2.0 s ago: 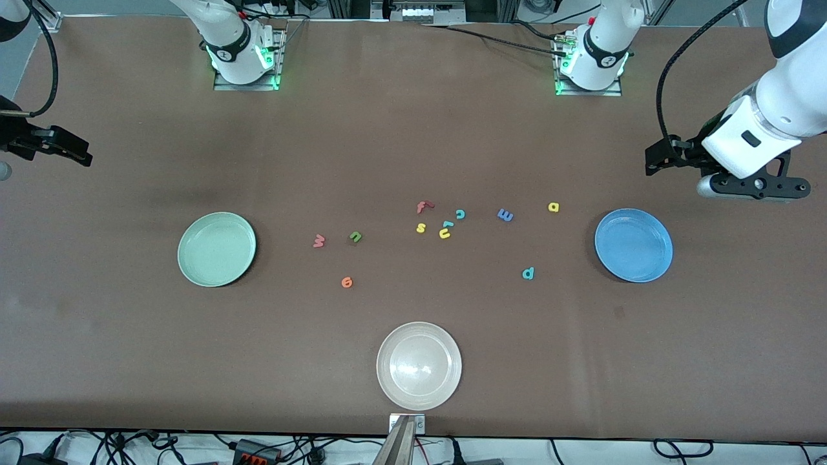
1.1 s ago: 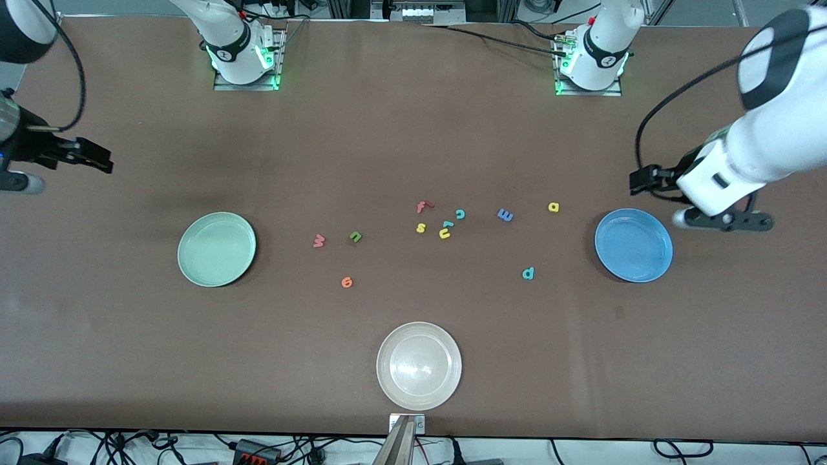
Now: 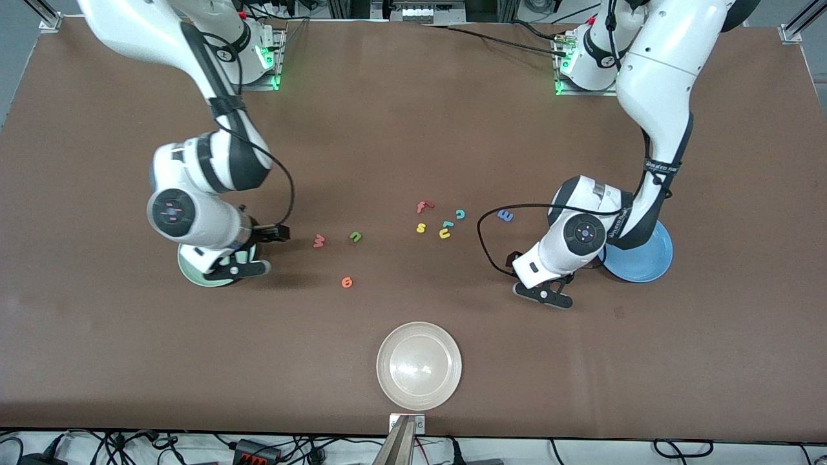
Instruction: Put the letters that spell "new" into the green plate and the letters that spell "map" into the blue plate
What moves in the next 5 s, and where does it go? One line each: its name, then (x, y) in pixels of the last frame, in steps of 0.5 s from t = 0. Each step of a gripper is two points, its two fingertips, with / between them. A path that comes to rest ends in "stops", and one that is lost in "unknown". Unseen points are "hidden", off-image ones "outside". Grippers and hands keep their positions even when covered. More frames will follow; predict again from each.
robot's left gripper: (516, 269)/(549, 279) (514, 274)/(538, 281) (525, 270)/(535, 273) (571, 251)/(581, 254) (616, 239)/(626, 242) (612, 239)/(635, 244) (554, 220)/(588, 229) (545, 208)/(577, 217) (551, 212)/(570, 217) (561, 217)/(569, 220) (563, 216)/(580, 221)
robot's right gripper: (245, 242)/(281, 238) (287, 243)/(316, 242) (306, 243)/(328, 243) (306, 243)/(328, 244) (307, 242)/(329, 243) (308, 241)/(329, 242) (315, 241)/(324, 242) (237, 247)/(247, 247) (221, 242)/(231, 242) (214, 255)/(238, 255) (274, 261)/(308, 259)

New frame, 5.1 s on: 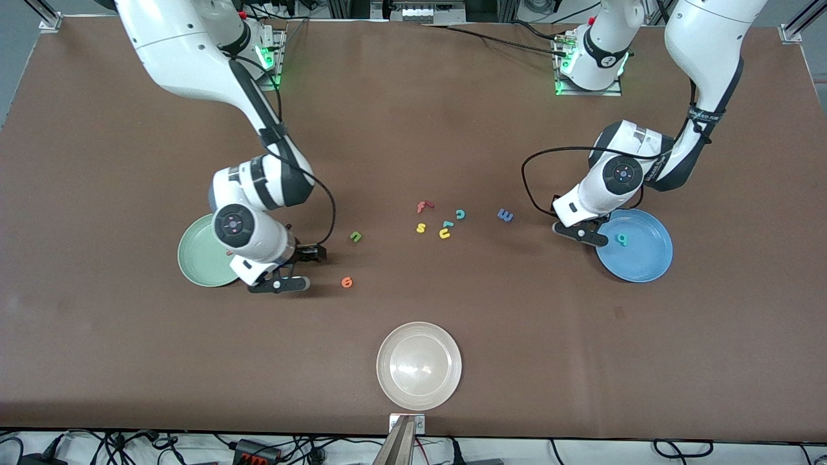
robot's left gripper: (559, 214)/(581, 221) (552, 211)/(578, 216) (560, 212)/(568, 214) (568, 210)/(578, 212) (597, 216)/(608, 219) (614, 222)/(624, 225) (616, 225)/(626, 228) (615, 225)/(626, 228) (614, 226)/(625, 229) (589, 219)/(619, 226) (552, 203)/(580, 208)
robot's right gripper: (286, 262)/(318, 260) (319, 284)/(348, 282) (332, 282)/(357, 279) (335, 287)/(355, 284) (336, 289)/(355, 286) (341, 288)/(351, 287) (315, 286)/(326, 285) (239, 268)/(251, 268) (196, 252)/(207, 252) (200, 250)/(215, 250) (204, 249)/(241, 246)

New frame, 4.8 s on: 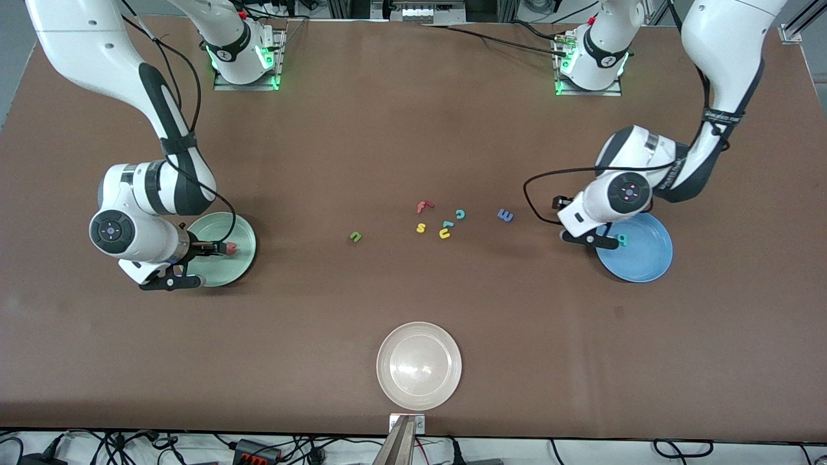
robot's left gripper: (562, 207)/(592, 212) (552, 201)/(575, 205) (553, 202)/(572, 205) (558, 206)/(569, 207) (578, 215)/(589, 217) (618, 237)/(632, 241) (566, 230)/(601, 237) (509, 217)/(544, 216) (501, 223)/(529, 210) (496, 213)/(509, 205) (495, 217)/(508, 210)
robot's right gripper: (191, 253)/(220, 252) (245, 240)/(281, 239) (316, 234)/(347, 228) (343, 236)/(370, 226) (344, 240)/(369, 227) (349, 243)/(370, 232) (350, 243)/(368, 234) (352, 243)/(365, 236) (347, 242)/(355, 238) (246, 249)/(256, 247) (225, 232)/(235, 231)

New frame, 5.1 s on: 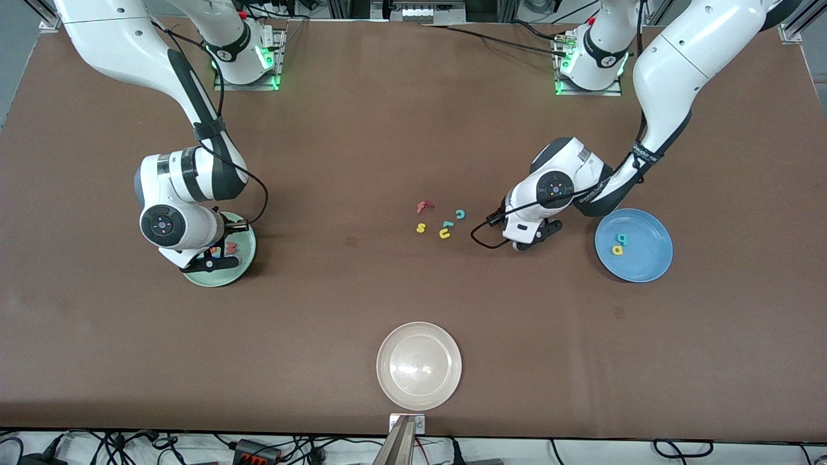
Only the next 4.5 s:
robot's left gripper: (497, 216)/(506, 211) (511, 217)/(520, 212) (582, 238)/(594, 235) (620, 239)/(636, 237) (619, 248)/(658, 245) (662, 253)/(708, 260) (688, 223)/(740, 232) (702, 210)/(757, 213) (697, 194)/(750, 196) (692, 192)/(745, 194)
robot's right gripper: (225, 229)/(235, 228) (224, 230)/(235, 229) (194, 238)/(229, 236) (136, 237)/(178, 239) (30, 214)/(80, 223) outside/(46, 203) (3, 185)/(54, 192) (14, 177)/(64, 183) (23, 154)/(72, 159) (20, 155)/(71, 160)

